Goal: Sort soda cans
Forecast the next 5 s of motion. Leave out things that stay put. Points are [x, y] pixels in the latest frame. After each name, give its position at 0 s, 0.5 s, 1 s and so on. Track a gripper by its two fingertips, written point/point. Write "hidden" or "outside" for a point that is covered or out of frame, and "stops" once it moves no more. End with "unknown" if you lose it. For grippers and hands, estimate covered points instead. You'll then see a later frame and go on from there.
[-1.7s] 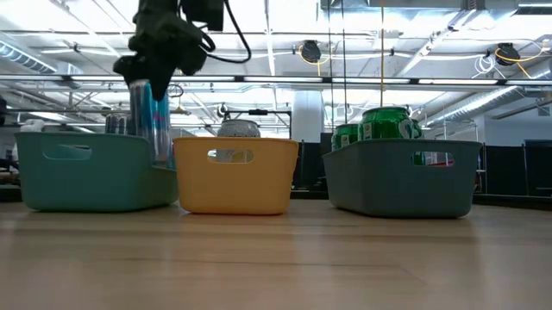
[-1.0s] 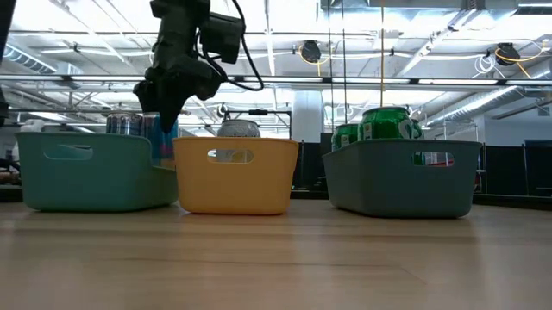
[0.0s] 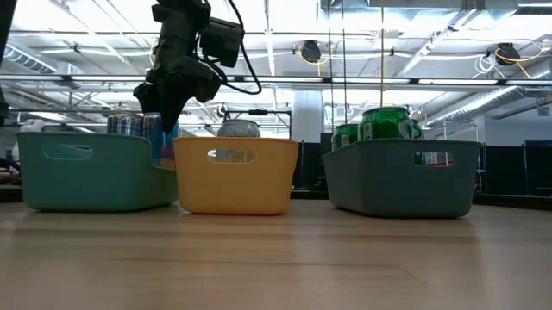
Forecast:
robot's left gripper: [152, 135]/[165, 131] [157, 136]/[169, 132] [160, 138]/[177, 134] [155, 88]/[177, 81] [63, 18]/outside [8, 19]/outside [21, 9]/outside outside outside outside outside

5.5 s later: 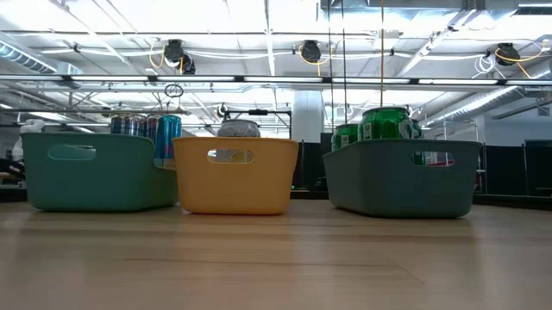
slim silver and blue can: hidden [166, 15] [134, 60] [102, 127] [105, 141] [107, 152] stops
robot's left gripper: outside outside [136, 45]/[136, 32] [106, 108]/[108, 101] [107, 130]/[113, 128] [109, 131]/[115, 129] [104, 131]/[110, 127] [105, 132]/[111, 127] [109, 132]/[115, 129] [108, 131]/[120, 131] [110, 99]/[122, 95]

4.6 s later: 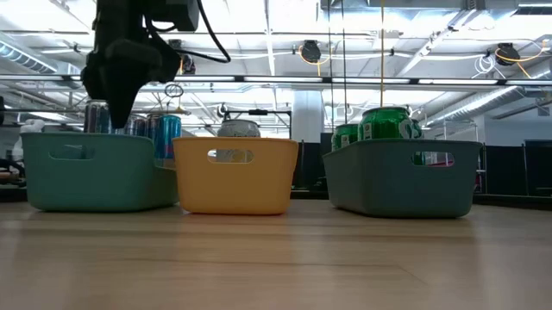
robot's left gripper: [108, 130]/[120, 129] [108, 89]/[122, 84] [43, 28]/[76, 10] outside outside outside outside outside outside outside outside

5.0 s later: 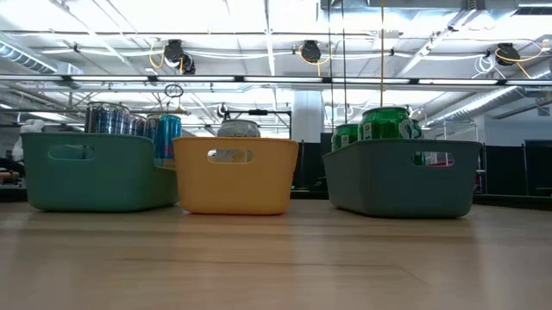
green Sprite can: hidden hidden hidden hidden hidden hidden hidden hidden [4, 114] [200, 85] [243, 97]
robot's left gripper: outside outside outside outside outside outside outside outside outside [167, 78]/[210, 44] [234, 97]/[280, 76]

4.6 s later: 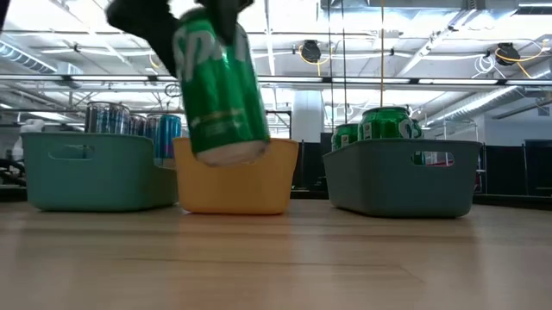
green Sprite can: [222, 87] [248, 100] [274, 113] [300, 126] [339, 144] stops
robot's left gripper: [182, 78]/[225, 46] [237, 101]/[281, 83] [244, 109]/[289, 93] [260, 109]/[309, 90] [286, 105]/[354, 70] [282, 87]/[352, 37] [239, 16]/outside outside [184, 50]/[182, 15] [152, 34]/outside [144, 34]/[127, 1]
robot's right gripper: outside outside outside outside outside outside outside outside [420, 25]/[439, 55] [367, 70]/[395, 83] [348, 122]/[380, 131]

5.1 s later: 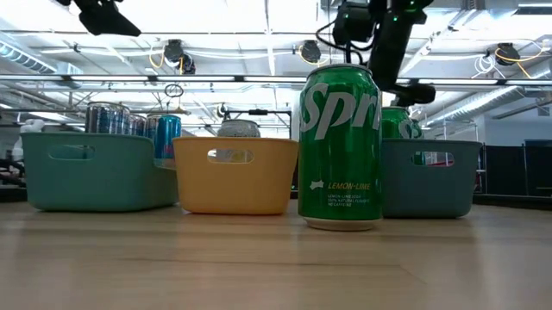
white and blue can: hidden hidden hidden hidden hidden hidden hidden hidden [305, 74] [297, 95] [283, 127]
robot's left gripper: [141, 33]/[125, 1] [135, 38]/[120, 12] [127, 41]/[109, 15] [126, 41]/[108, 13] [125, 41]/[108, 14] [125, 42]/[108, 14] [124, 41]/[104, 12] [127, 36]/[109, 3] [126, 38]/[111, 2] [126, 37]/outside [126, 37]/outside
robot's right gripper: [347, 127]/[379, 135] [349, 143]/[381, 149] [339, 152]/[369, 158] [338, 151]/[368, 157] [332, 150]/[371, 158] [330, 157]/[368, 165] [334, 163]/[363, 168] [316, 88]/[343, 104] [298, 32]/[319, 64] [284, 65]/[306, 92] [270, 103]/[292, 121]

